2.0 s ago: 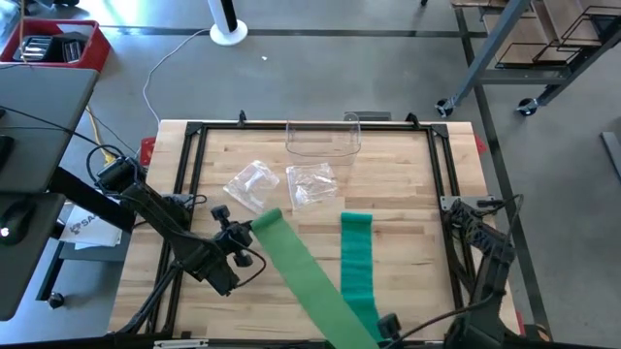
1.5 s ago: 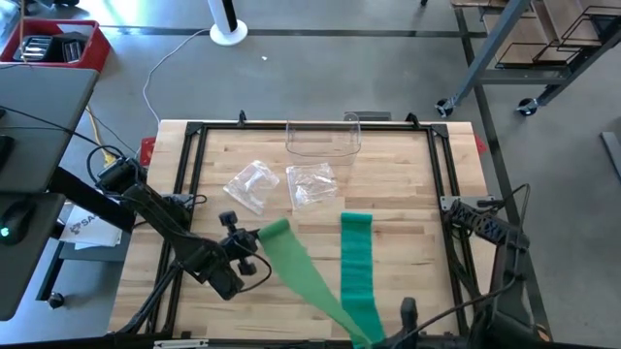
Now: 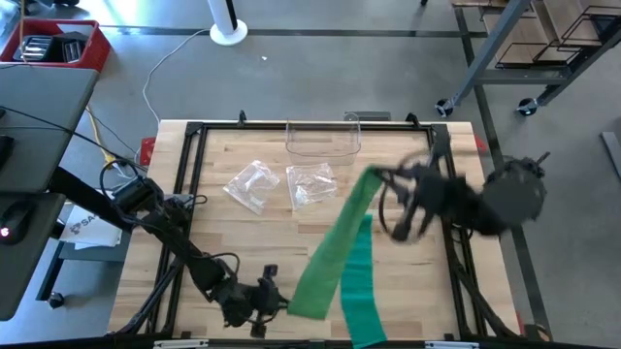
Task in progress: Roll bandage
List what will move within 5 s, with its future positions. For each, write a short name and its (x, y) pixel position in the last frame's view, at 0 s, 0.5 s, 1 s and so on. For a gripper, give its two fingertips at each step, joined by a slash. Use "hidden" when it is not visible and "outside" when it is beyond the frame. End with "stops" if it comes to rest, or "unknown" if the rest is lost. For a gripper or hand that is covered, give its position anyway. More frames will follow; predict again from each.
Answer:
light green bandage: (333, 247) (347, 276) (361, 305) (354, 301) (339, 287) (328, 276) (326, 271) (323, 261) (316, 249) (310, 251) (328, 268)
robot's left gripper: (293, 308)/(293, 308) (300, 325)/(300, 325) (302, 292)/(302, 292) (309, 262)/(309, 262) (291, 221)/(291, 221) (288, 213)/(288, 213) (293, 221)/(293, 221) (290, 208)/(290, 208) (268, 179)/(268, 179) (260, 177)/(260, 177) (277, 200)/(277, 200)
robot's right gripper: (369, 167)/(369, 167) (351, 150)/(351, 150) (394, 304)/(394, 304) outside outside outside outside (348, 343)/(348, 343) outside outside outside

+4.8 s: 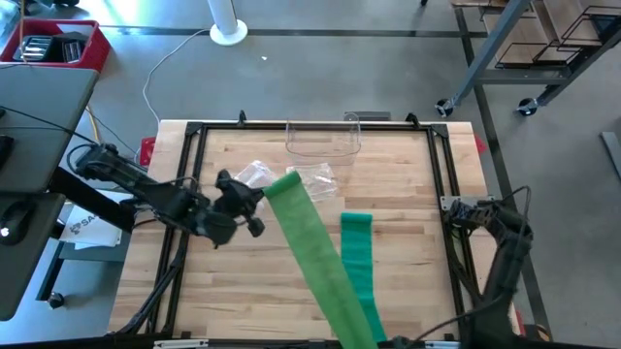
light green bandage: (319, 259) (341, 281) (356, 278) (361, 285) (366, 292) (369, 292) (369, 284) (370, 276) (357, 286) (337, 310) (318, 322)
robot's left gripper: (269, 189)/(269, 189) (288, 227)/(288, 227) (295, 272)/(295, 272) (285, 271)/(285, 271) (267, 244)/(267, 244) (267, 250)/(267, 250) (284, 323)/(284, 323) outside outside outside (268, 321)/(268, 321)
robot's right gripper: outside outside (414, 284)/(414, 284) (429, 250)/(429, 250) outside (462, 318)/(462, 318) (462, 187)/(462, 187) (451, 153)/(451, 153) (403, 216)/(403, 216) (378, 272)/(378, 272) (350, 318)/(350, 318)

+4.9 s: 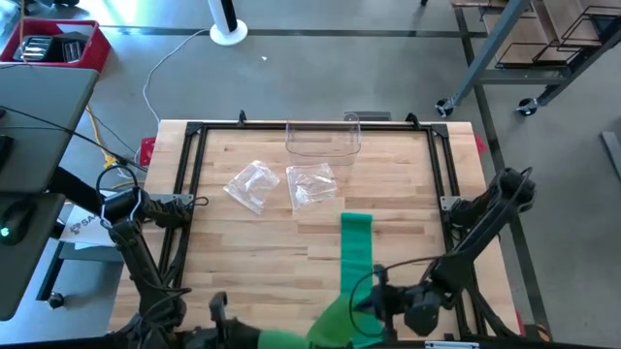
light green bandage: (320, 329) (309, 310) (303, 304) (304, 286) (299, 262) (291, 247) (289, 246) (292, 256) (300, 280) (304, 289) (315, 295)
robot's left gripper: (269, 337)/(269, 337) (274, 308)/(274, 308) (267, 321)/(267, 321) (273, 290)/(273, 290) (267, 229)/(267, 229) (262, 221)/(262, 221) (262, 222)/(262, 222) (261, 222)/(261, 222) (266, 238)/(266, 238) (266, 245)/(266, 245) (264, 248)/(264, 248)
robot's right gripper: (353, 310)/(353, 310) (348, 326)/(348, 326) (332, 305)/(333, 293) (337, 313)/(337, 299) (340, 317)/(340, 303) (325, 308)/(322, 296) (316, 291)/(314, 284) (322, 312)/(321, 312) (336, 338)/(336, 338) (347, 343)/(347, 343) outside

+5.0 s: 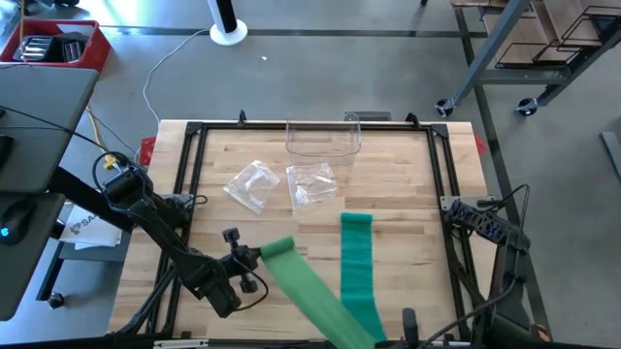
light green bandage: (315, 295) (314, 288) (313, 289) (311, 289) (311, 292) (318, 285) (323, 266) (321, 276) (314, 298) (306, 320) (299, 334)
robot's left gripper: (264, 248)/(264, 248) (273, 262)/(273, 262) (261, 250)/(261, 250) (249, 239)/(249, 239) (261, 247)/(261, 247) (275, 284)/(275, 284) (284, 312)/(284, 312) outside outside outside (277, 329)/(277, 329)
robot's right gripper: outside (350, 312)/(350, 312) (354, 317)/(354, 317) outside outside (352, 292)/(352, 292) (355, 188)/(355, 188) (349, 176)/(349, 176) (341, 214)/(341, 214) (328, 283)/(328, 283) (330, 326)/(330, 326)

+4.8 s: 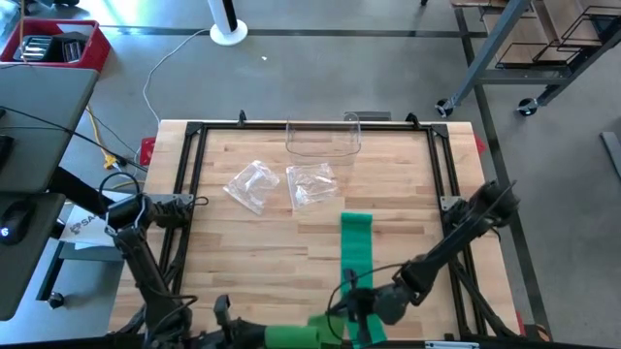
light green bandage: (302, 334) (294, 335) (288, 337) (292, 343) (293, 342) (300, 334) (302, 334) (305, 335) (297, 329) (308, 328) (302, 327)
robot's left gripper: (276, 332)/(276, 332) (273, 325)/(273, 325) (268, 344)/(268, 344) (270, 346)/(270, 346) (278, 347)/(278, 347) outside outside outside outside (281, 345)/(281, 345) (280, 344)/(280, 344)
robot's right gripper: (325, 313)/(325, 313) (338, 334)/(338, 334) (340, 345)/(336, 332) outside/(316, 336) (306, 341)/(305, 329) (313, 332)/(313, 331) (316, 337)/(316, 337) (313, 329)/(313, 329) (303, 303)/(303, 303) (309, 325)/(309, 325) (304, 283)/(304, 283)

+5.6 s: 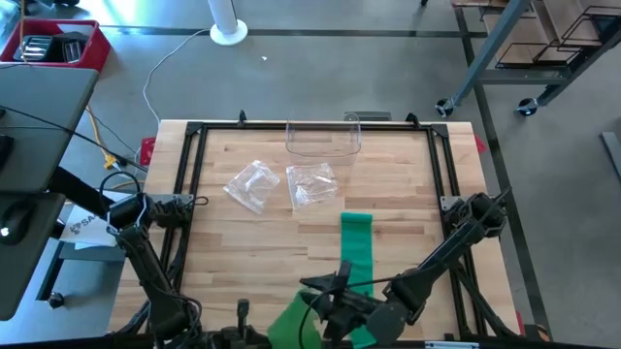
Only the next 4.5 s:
light green bandage: (295, 326) (292, 334) (292, 337) (291, 335) (291, 333) (295, 329) (292, 328) (290, 328) (288, 333) (289, 337)
robot's left gripper: (280, 344)/(280, 344) (277, 340)/(277, 341) (275, 338)/(275, 338) (275, 340)/(275, 340) (275, 340)/(275, 341) (271, 344)/(271, 344) (274, 345)/(274, 345) (271, 347)/(271, 347) (268, 345)/(268, 345) (267, 340)/(267, 340)
robot's right gripper: (298, 292)/(300, 280) (312, 296)/(313, 283) (321, 345)/(318, 328) (302, 333)/(298, 316) (299, 308)/(299, 307) (305, 315)/(305, 314) (300, 307)/(300, 307) (299, 302)/(299, 302) (303, 311)/(303, 310) (312, 329)/(310, 313)

